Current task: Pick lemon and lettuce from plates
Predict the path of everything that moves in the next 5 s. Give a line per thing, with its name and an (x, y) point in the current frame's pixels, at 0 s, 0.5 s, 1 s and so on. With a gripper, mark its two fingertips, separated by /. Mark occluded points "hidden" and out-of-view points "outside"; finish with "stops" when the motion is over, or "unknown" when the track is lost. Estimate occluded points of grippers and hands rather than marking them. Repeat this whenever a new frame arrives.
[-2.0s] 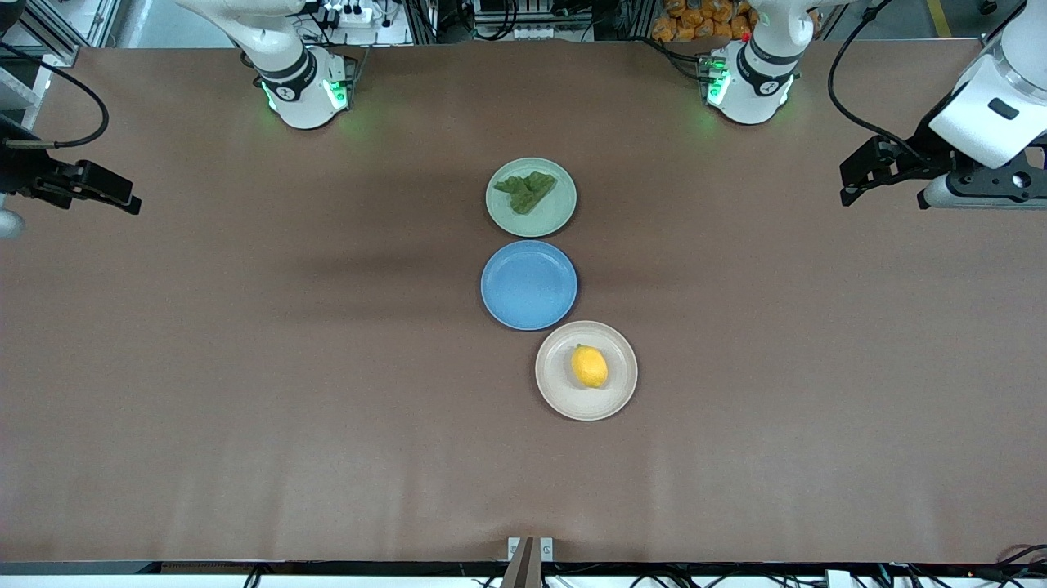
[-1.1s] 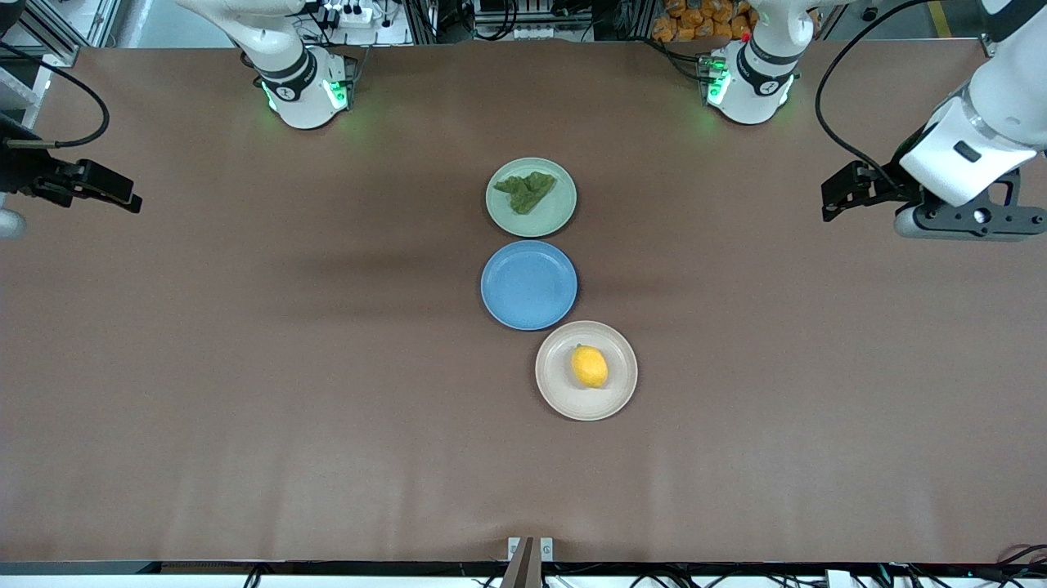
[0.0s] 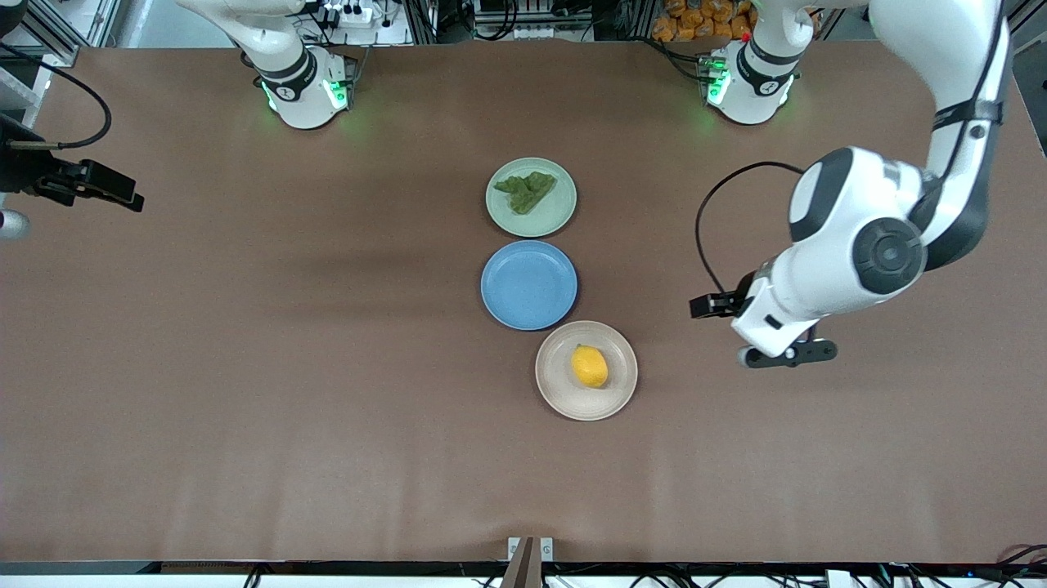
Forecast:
yellow lemon: (589, 366) (589, 366) (589, 366) (589, 366) (589, 366) (589, 367) (591, 371) (607, 371) (641, 367) (685, 362) (726, 358)
robot's left gripper: (700, 312)/(752, 307) (656, 334)/(703, 328) (605, 354)/(648, 342) (584, 374)/(623, 356) (570, 375)/(607, 358) (568, 376)/(605, 360) (574, 380)/(599, 369) (591, 387)/(616, 374) (624, 371)/(652, 357) (666, 372)/(695, 359) (721, 374)/(750, 361)
robot's right gripper: (76, 200)/(139, 205) (76, 200)/(140, 205) (76, 199)/(139, 204) (83, 192)/(146, 197) (144, 177)/(207, 178) (226, 171)/(289, 168) (278, 174)/(340, 176) (330, 177)/(390, 182) (405, 188)/(460, 194) (452, 195)/(503, 199) (477, 202)/(524, 202)

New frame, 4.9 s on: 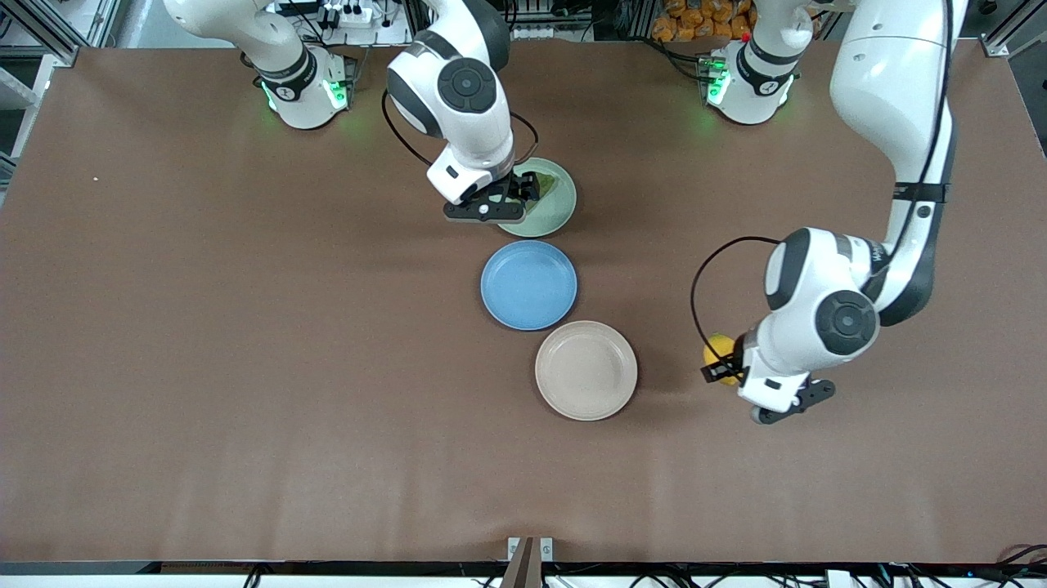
yellow lemon: (721, 358) (748, 357) (772, 356) (765, 355) (763, 362) stops
green lettuce leaf: (525, 191) (525, 191) (525, 191) (525, 191) (525, 192) (526, 194) (516, 193) (496, 196) hidden (359, 205) (240, 236)
robot's left gripper: (711, 372)/(740, 360) (746, 371)/(776, 361) (759, 370)/(788, 360) (753, 367)/(781, 358) (752, 377)/(780, 368) (749, 384)/(786, 370) (757, 388)/(797, 371) (746, 375)/(785, 359) (755, 333)/(795, 317) (760, 315)/(800, 301) (769, 300)/(811, 284)
robot's right gripper: (474, 204)/(521, 205) (491, 199)/(534, 200) (503, 199)/(545, 200) (508, 195)/(548, 199) (511, 190)/(548, 195) (524, 194)/(536, 195) (523, 195)/(525, 195) (500, 195)/(502, 195) (447, 191)/(449, 192) (375, 206)/(378, 206) (252, 225)/(254, 225)

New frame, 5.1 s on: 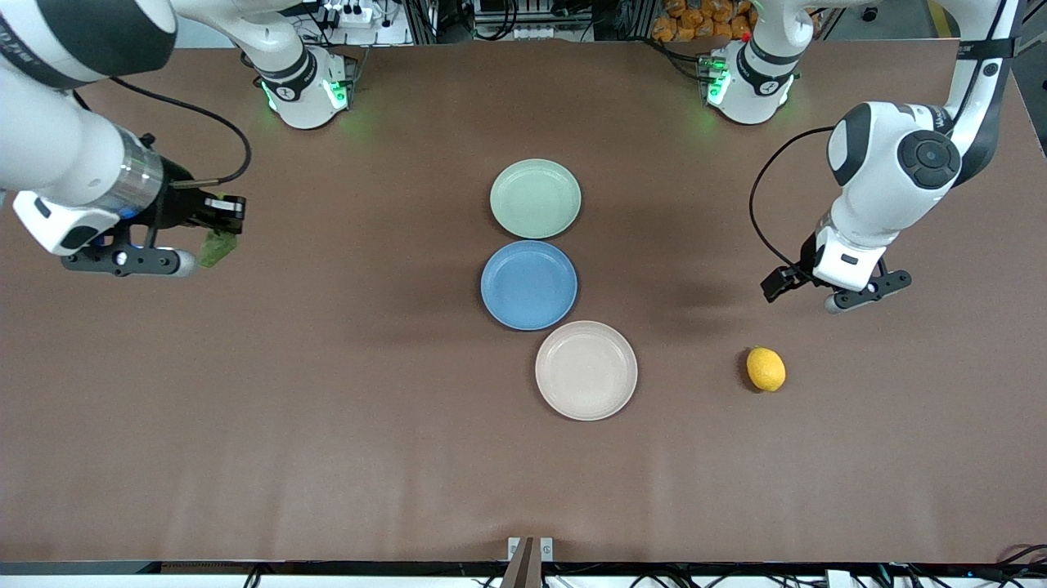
green lettuce leaf: (213, 243) (179, 235) (172, 258) (186, 289) (210, 305) (233, 305) (258, 306) (271, 305) stops
robot's left gripper: (770, 298)/(812, 283) (787, 285)/(834, 275) (798, 284)/(853, 279) (829, 263)/(892, 261) (848, 227)/(915, 226) (854, 218)/(923, 217) (852, 209)/(921, 207) stops
robot's right gripper: (236, 226)/(238, 226) (200, 213)/(202, 213) (191, 238)/(193, 238) (205, 277)/(208, 277) (227, 294)/(229, 294) (246, 297)/(248, 297) (269, 299)/(271, 300) (254, 298)/(277, 301) (201, 294)/(248, 301) (164, 288)/(215, 296) (132, 267)/(189, 274)

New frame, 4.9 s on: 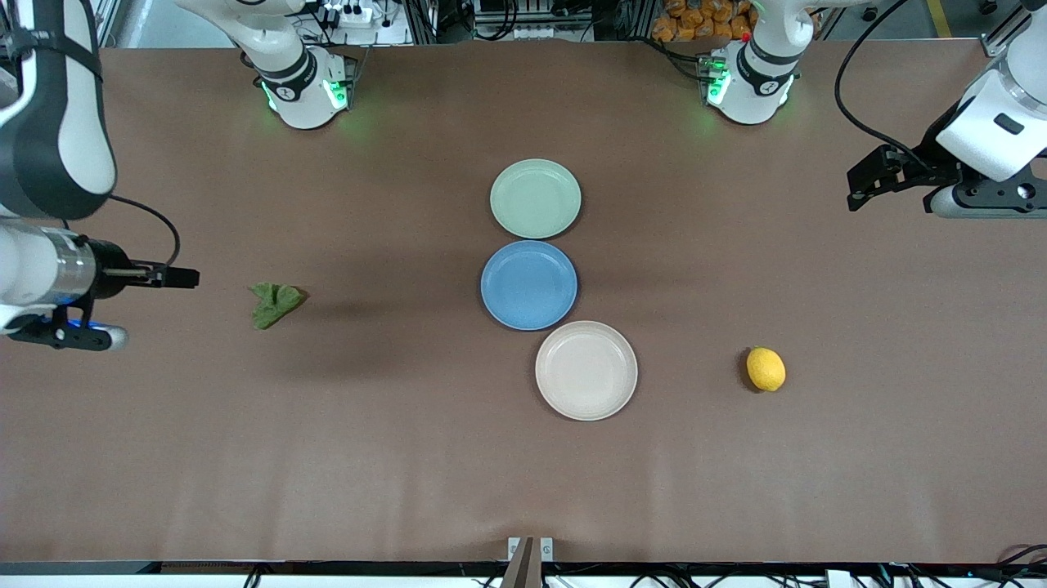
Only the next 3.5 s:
robot's right gripper: (139, 271)/(195, 278) (112, 207)/(174, 213) (104, 189)/(170, 194) (107, 204)/(172, 208) (107, 194)/(172, 199) (98, 199)/(163, 204) (96, 206)/(162, 211) (94, 206)/(159, 212)

